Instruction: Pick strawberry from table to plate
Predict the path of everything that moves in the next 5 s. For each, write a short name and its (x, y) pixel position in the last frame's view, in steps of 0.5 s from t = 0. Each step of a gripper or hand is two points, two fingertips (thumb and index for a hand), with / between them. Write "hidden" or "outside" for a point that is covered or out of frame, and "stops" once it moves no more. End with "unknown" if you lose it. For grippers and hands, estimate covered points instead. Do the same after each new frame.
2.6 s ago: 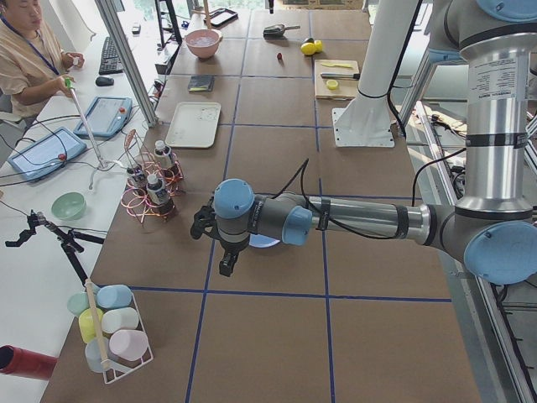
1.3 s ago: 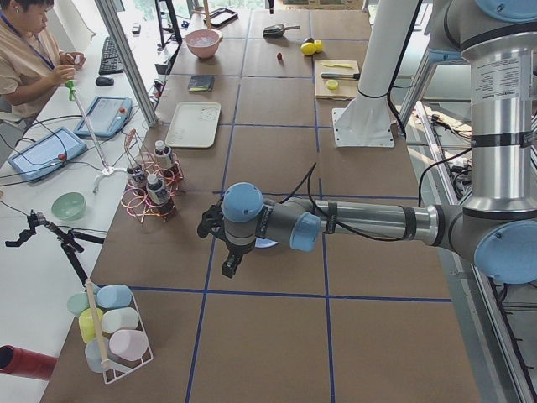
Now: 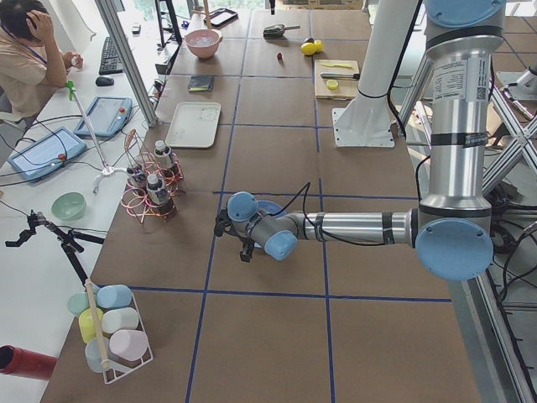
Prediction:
blue plate: (263, 218) (263, 206) (262, 194) (262, 179) (267, 141) (271, 119) (273, 122) stops
left gripper: (244, 260)/(247, 255) (244, 246)/(247, 242) (245, 232)/(248, 228) (246, 213)/(250, 211) (256, 166)/(259, 164) (264, 137)/(267, 135) (268, 138)/(271, 136) (271, 138)/(274, 136) stops
right gripper: (272, 14)/(274, 13) (272, 14)/(274, 13) (272, 14)/(274, 13) (272, 14)/(274, 13) (272, 14)/(274, 13) (272, 15)/(275, 13) (272, 17)/(275, 15) (273, 23)/(276, 22) (275, 39)/(278, 37) (277, 54)/(280, 52) (278, 58)/(280, 55)
hand on the left: (33, 23)/(29, 14) (37, 24)/(35, 16) (42, 25)/(42, 18) (47, 26)/(49, 20) (56, 29)/(63, 27) (61, 31)/(71, 31) stops
hand on the right: (74, 59)/(79, 66) (74, 59)/(79, 66) (75, 59)/(80, 66) (76, 59)/(81, 66) (78, 58)/(84, 60) stops

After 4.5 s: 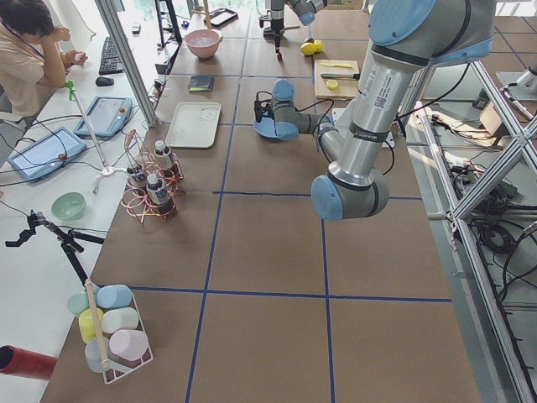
red strawberry: (279, 56) (279, 56) (279, 56) (277, 60) (273, 68) hidden hidden hidden hidden hidden hidden
left gripper: (271, 135)/(275, 133) (271, 135)/(275, 132) (272, 134)/(276, 131) (272, 133)/(276, 131) (273, 133)/(277, 130) (271, 138)/(274, 135) (268, 145)/(271, 141) (266, 150)/(268, 146) (265, 154)/(268, 149) (263, 165)/(266, 161) (261, 177)/(264, 173)
right gripper: (277, 54)/(279, 51) (278, 58)/(280, 55) (278, 58)/(280, 55) (276, 61)/(278, 59) (271, 69)/(274, 66) (270, 82)/(273, 80) (270, 99)/(273, 96) (272, 113)/(275, 111) (274, 117)/(278, 114) (272, 93)/(278, 89) (270, 68)/(278, 63)
hand on the left: (61, 33)/(69, 34) (63, 34)/(72, 35) (64, 34)/(73, 36) (65, 34)/(74, 36) (65, 34)/(74, 37) (60, 29)/(65, 30) (52, 23)/(53, 19) (48, 19)/(46, 12) (48, 19)/(47, 12) (50, 17)/(50, 9) (53, 15)/(53, 6)

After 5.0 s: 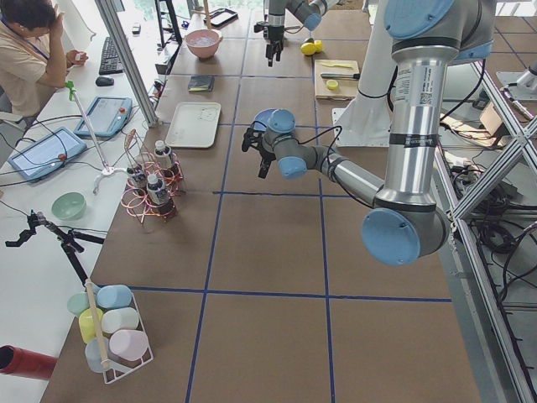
left gripper: (261, 178)/(264, 174) (255, 211)/(258, 207) (249, 244)/(252, 240) (243, 274)/(247, 269) (245, 278)/(248, 272) (246, 281)/(249, 275) (246, 284)/(248, 278) (239, 285)/(242, 279) (232, 285)/(235, 280) stops
right gripper: (270, 66)/(278, 61) (272, 47)/(278, 44) (274, 28)/(278, 26) (276, 12)/(279, 10) stops
hand on the left: (53, 15)/(54, 6) (48, 16)/(49, 7) (44, 17)/(44, 8) (40, 18)/(41, 8) (41, 17)/(43, 7) (41, 16)/(45, 6) (42, 16)/(46, 6) (44, 18)/(46, 9) (45, 19)/(45, 12) (42, 21)/(40, 15) (42, 21)/(41, 15)

